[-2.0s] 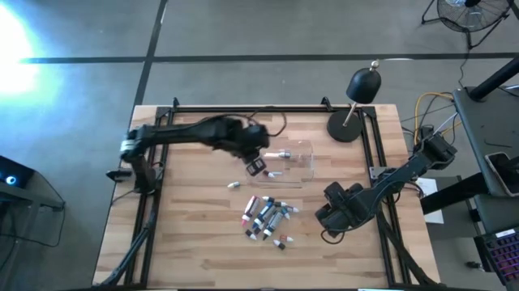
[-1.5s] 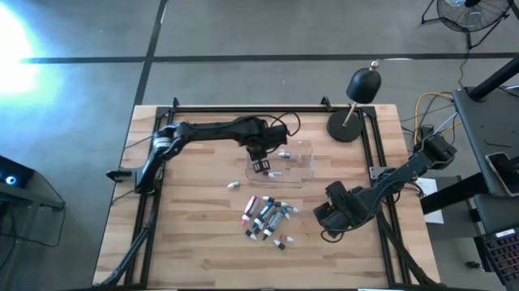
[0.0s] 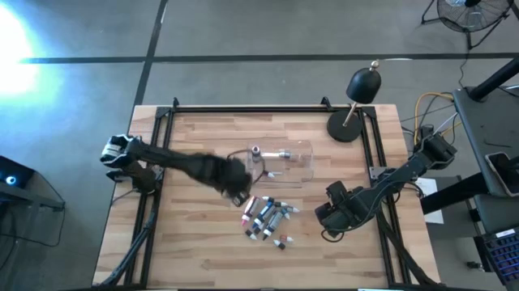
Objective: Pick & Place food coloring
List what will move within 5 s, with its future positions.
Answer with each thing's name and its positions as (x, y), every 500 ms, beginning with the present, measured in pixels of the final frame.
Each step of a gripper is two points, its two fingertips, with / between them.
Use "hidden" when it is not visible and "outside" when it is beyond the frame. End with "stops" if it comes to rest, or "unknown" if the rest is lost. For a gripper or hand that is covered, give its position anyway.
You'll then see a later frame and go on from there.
pink food coloring bottle: (250, 209) (250, 209) (250, 209) (250, 207) hidden hidden (181, 232) (175, 236) (182, 234) stops
robot's left gripper: (231, 183)/(235, 187) (242, 212)/(246, 214) (244, 213)/(248, 216) (245, 215)/(249, 217) (247, 214)/(249, 215) (196, 218)/(197, 220) (171, 239)/(172, 242) (168, 236)/(170, 240) (176, 232)/(179, 239) (202, 203)/(204, 210) (218, 186)/(221, 194)
robot's right gripper: (329, 207)/(339, 201) (331, 212)/(340, 205) (332, 213)/(340, 206) (332, 212)/(341, 205) (333, 212)/(341, 204) (331, 211)/(340, 203) (330, 209)/(339, 202) (330, 209)/(339, 201) (330, 209)/(339, 201) (305, 228)/(308, 217) (274, 238)/(268, 227)

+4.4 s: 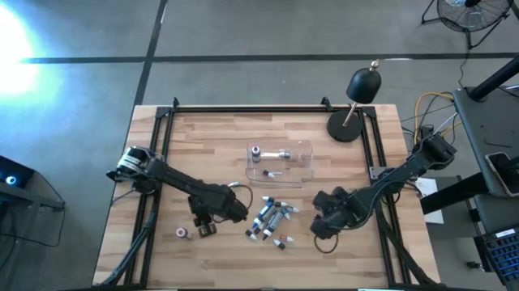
black food coloring bottle: (273, 224) hidden hidden hidden hidden (286, 160) (292, 161) (299, 162) hidden hidden hidden
robot's left gripper: (193, 210)/(195, 217) (223, 185)/(226, 193) (204, 183)/(208, 191) (202, 181)/(206, 188) (203, 182)/(207, 189) (204, 180)/(208, 187) (204, 180)/(208, 187) (204, 179)/(208, 186) (204, 178)/(209, 185) stops
robot's right gripper: (314, 218)/(320, 209) (283, 237)/(278, 226) (269, 240)/(261, 231) (271, 231)/(264, 223) (259, 228)/(256, 221) (271, 163)/(277, 157) (291, 160)/(297, 156) (294, 160)/(301, 156) (292, 166)/(299, 162) (292, 166)/(298, 161) (292, 164)/(292, 154)

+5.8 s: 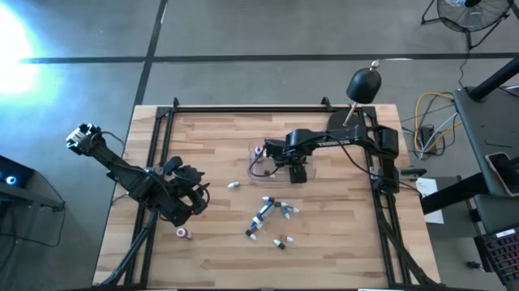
purple food coloring bottle: (259, 154) (259, 154) (261, 149) (263, 144) (279, 149) (296, 156) (303, 164) (310, 172) (304, 167) (289, 153) (283, 146)
black food coloring bottle: hidden hidden hidden hidden hidden hidden hidden (345, 237) (345, 233) (347, 226) (347, 225)
clear plastic container: (282, 162) (283, 162) (283, 159) (283, 155) (294, 163) (306, 172) (306, 174) (306, 175) (298, 168) (283, 157) (277, 151)
small dark dropper bottle: (270, 174) (271, 174) (273, 169) (275, 165) (282, 167) (290, 171) (294, 175) (298, 178) (291, 172) (277, 159) (269, 149)
robot's right gripper: (296, 168)/(296, 159) (295, 167)/(296, 157) (295, 167)/(297, 158) (295, 162)/(296, 158) (303, 158)/(305, 155) (316, 165)/(318, 162) (321, 186)/(323, 183) (340, 239)/(341, 235) (334, 220)/(338, 211) (318, 176)/(325, 167) (294, 142)/(303, 135)

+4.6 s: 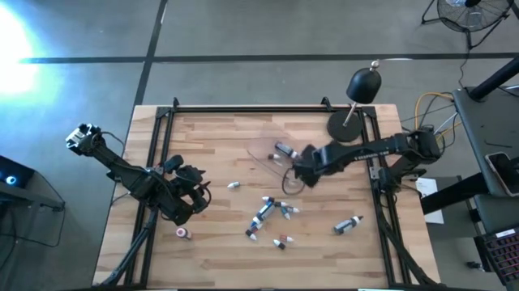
purple food coloring bottle: (286, 150) (283, 145) (281, 145) (280, 148) (278, 151) (301, 158) (321, 171) (325, 187) (324, 191) (323, 195) (329, 197)
small dark dropper bottle: (274, 157) (267, 147) (264, 144) stops
robot's right gripper: (315, 166)/(323, 158) (283, 142)/(291, 135) (275, 142)/(281, 135) (278, 152)/(283, 145) (279, 157)/(283, 152) (286, 146)/(289, 142) (328, 177)/(331, 173) (324, 192)/(330, 187) (329, 203)/(338, 191) (321, 207)/(330, 198) (328, 203)/(332, 199)

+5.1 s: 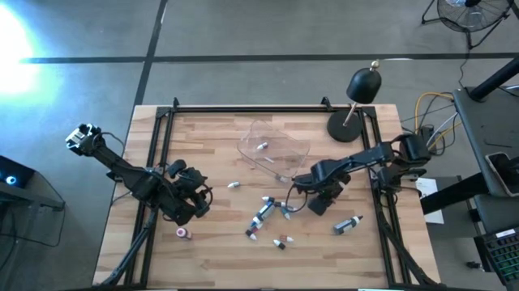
purple food coloring bottle: (331, 197) (348, 211) (363, 216) (368, 222) (372, 228) (371, 236) (364, 245) (351, 246) (350, 246) (351, 246) (346, 243)
robot's right gripper: (330, 204)/(333, 200) (350, 219)/(355, 216) (369, 225)/(375, 222) (371, 226)/(376, 223) (370, 231)/(376, 229) (375, 245)/(381, 241) (368, 255)/(373, 251) (364, 258)/(370, 252) (362, 259)/(369, 253) (353, 256)/(359, 246) (342, 248)/(348, 235)

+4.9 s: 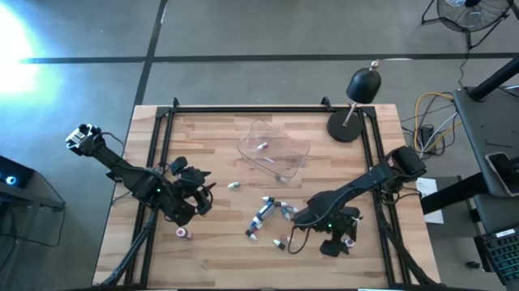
black food coloring bottle: (347, 225) (348, 225) (349, 225) hidden (349, 225) (349, 225) (348, 224) (346, 216) (368, 220) (375, 224) (339, 204)
robot's right gripper: (346, 252)/(352, 240) (341, 236)/(347, 221) (344, 219)/(343, 204) (352, 227)/(347, 214) (357, 225)/(353, 212) (355, 225)/(350, 212) (356, 221)/(353, 213) (356, 221)/(357, 215) (380, 235)/(385, 232) (391, 240)/(398, 237) (334, 215)/(340, 217)

